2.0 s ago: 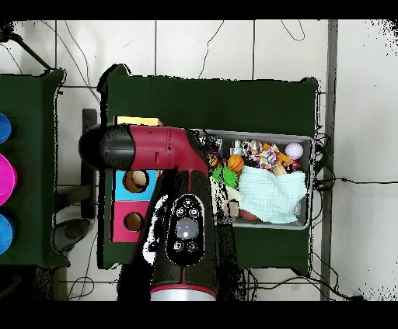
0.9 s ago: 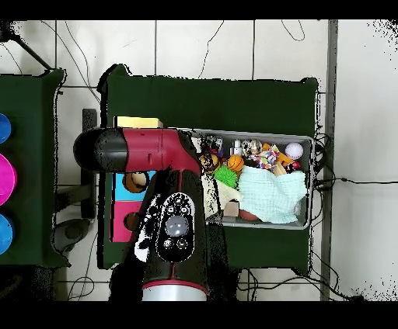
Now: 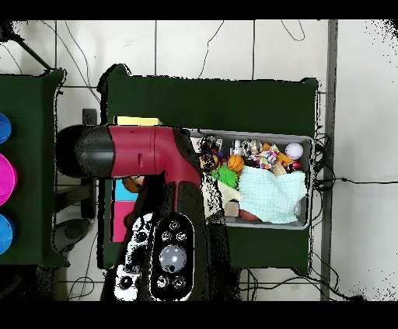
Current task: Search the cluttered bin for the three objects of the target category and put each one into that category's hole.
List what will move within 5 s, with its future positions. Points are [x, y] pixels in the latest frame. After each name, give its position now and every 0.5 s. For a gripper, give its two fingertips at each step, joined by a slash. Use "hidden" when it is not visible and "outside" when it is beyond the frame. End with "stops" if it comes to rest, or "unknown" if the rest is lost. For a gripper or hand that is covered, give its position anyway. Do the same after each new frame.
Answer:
gripper: [140, 143]/[140, 143] [138, 140]/[138, 140] [144, 139]/[144, 139] [146, 140]/[146, 140] [145, 141]/[145, 141] [143, 143]/[143, 143] [143, 138]/[143, 138] [142, 126]/[142, 126] [142, 121]/[142, 121] [145, 121]/[145, 121] [147, 129]/[147, 129]

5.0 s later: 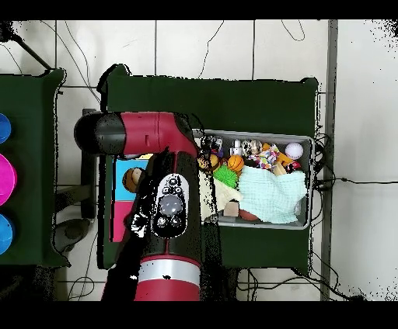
gripper: [148, 130]/[148, 130] [149, 139]/[149, 139] [147, 141]/[147, 141] [146, 141]/[146, 141] [145, 143]/[145, 143] [145, 143]/[145, 143] [144, 141]/[144, 141] stops

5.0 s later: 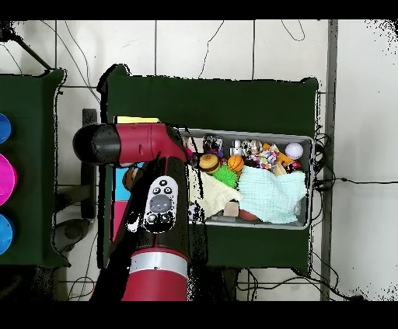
gripper: [143, 139]/[143, 139] [144, 138]/[144, 138] [144, 137]/[144, 137] [144, 137]/[144, 137] [140, 130]/[140, 130] [134, 120]/[134, 120] [136, 114]/[136, 114] [138, 114]/[138, 114] [140, 114]/[140, 114] [142, 115]/[142, 115] [142, 116]/[142, 116]

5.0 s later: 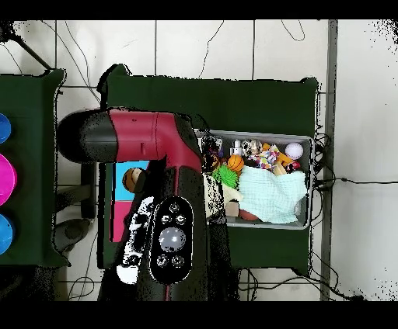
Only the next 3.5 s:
gripper: [142, 116]/[142, 116] [143, 116]/[143, 116] [143, 118]/[143, 118] [147, 118]/[147, 118] [149, 122]/[149, 122] [145, 127]/[145, 127] [137, 132]/[137, 132] [141, 133]/[141, 133]

